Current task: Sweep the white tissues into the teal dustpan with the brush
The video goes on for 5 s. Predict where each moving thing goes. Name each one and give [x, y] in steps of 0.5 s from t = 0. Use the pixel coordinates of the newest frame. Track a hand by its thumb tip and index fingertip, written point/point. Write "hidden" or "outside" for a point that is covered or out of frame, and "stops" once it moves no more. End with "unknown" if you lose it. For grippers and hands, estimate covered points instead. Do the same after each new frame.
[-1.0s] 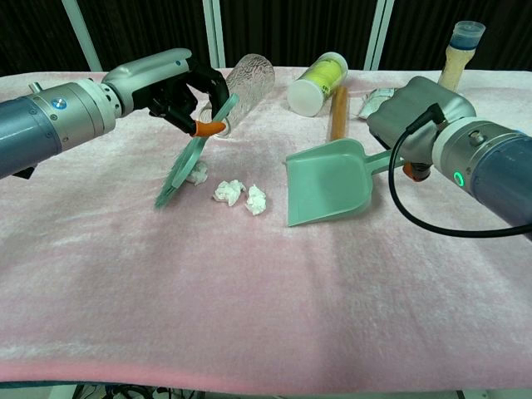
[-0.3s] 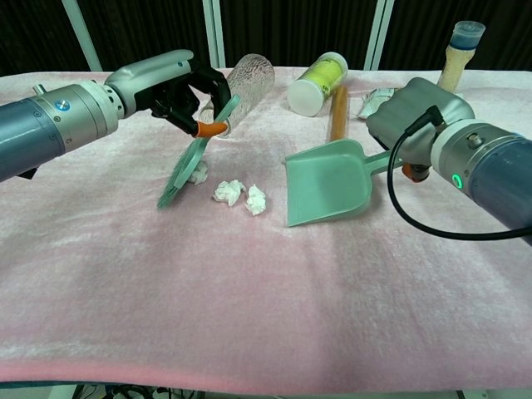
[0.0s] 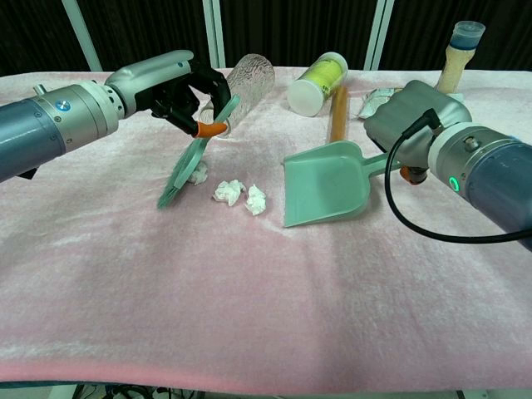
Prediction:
teal hand brush: [190, 161] [209, 165] [258, 175] [293, 167] [280, 147] [267, 155] [285, 176] [313, 174] [316, 156] [273, 119] [209, 114]
teal dustpan: [334, 182] [332, 183] [332, 182] [330, 183] [332, 183] [333, 186] [333, 190] [329, 192] stops
crumpled white tissue: [196, 172] [208, 177] hidden hidden [291, 182] [292, 183] [296, 187] [313, 188] [318, 185] [304, 183] [295, 192]
crumpled white tissue: [229, 192] [229, 192] [256, 196] [290, 195] [291, 196] [291, 198] [295, 201] [316, 202] [323, 200] [310, 202] [298, 211]
crumpled white tissue: [255, 200] [255, 200] [273, 204] [302, 209] [301, 210] [302, 213] [303, 216] [311, 219] [319, 219] stops
left robot hand: [227, 126]/[220, 117] [247, 131]/[239, 121] [299, 143]/[292, 133] [332, 133]/[323, 123] [319, 107]/[309, 98] [304, 116]/[295, 106] [323, 141]/[314, 130] [353, 139]/[343, 129] [357, 117]/[346, 107] [313, 78]/[304, 66] [252, 91]/[247, 78]
right robot hand: [402, 170]/[391, 159] [400, 171]/[389, 160] [399, 170]/[388, 159] [398, 169]/[387, 158] [401, 167]/[389, 157] [403, 170]/[391, 159] [401, 176]/[390, 163] [398, 179]/[387, 165] [398, 179]/[387, 164] [398, 175]/[388, 162] [401, 183]/[389, 167]

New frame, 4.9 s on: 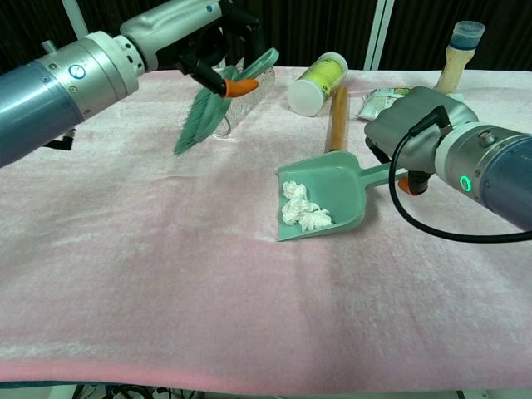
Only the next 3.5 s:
teal hand brush: [215, 107] [185, 140] [173, 140] [158, 146] [145, 161] [160, 173] [173, 180] [173, 180]
teal dustpan: [329, 194] [333, 196] [346, 214] [349, 218] stops
crumpled white tissue: [294, 191] [298, 193] [309, 208] [316, 214] stops
crumpled white tissue: [298, 210] [302, 212] [302, 229] [300, 233] stops
crumpled white tissue: [315, 220] [319, 221] [324, 241] [326, 245] stops
left robot hand: [258, 84]/[254, 71] [228, 121]/[223, 108] [218, 124]/[212, 112] [205, 136]/[200, 122] [195, 156]/[192, 142] [176, 161]/[182, 133] [126, 167]/[148, 99] [68, 174]/[108, 62]
right robot hand: [400, 182]/[388, 167] [404, 185]/[392, 169] [416, 193]/[391, 164] [431, 193]/[378, 136] [446, 187]/[387, 121] [457, 182]/[398, 113] [484, 177]/[426, 95] [515, 175]/[458, 76]

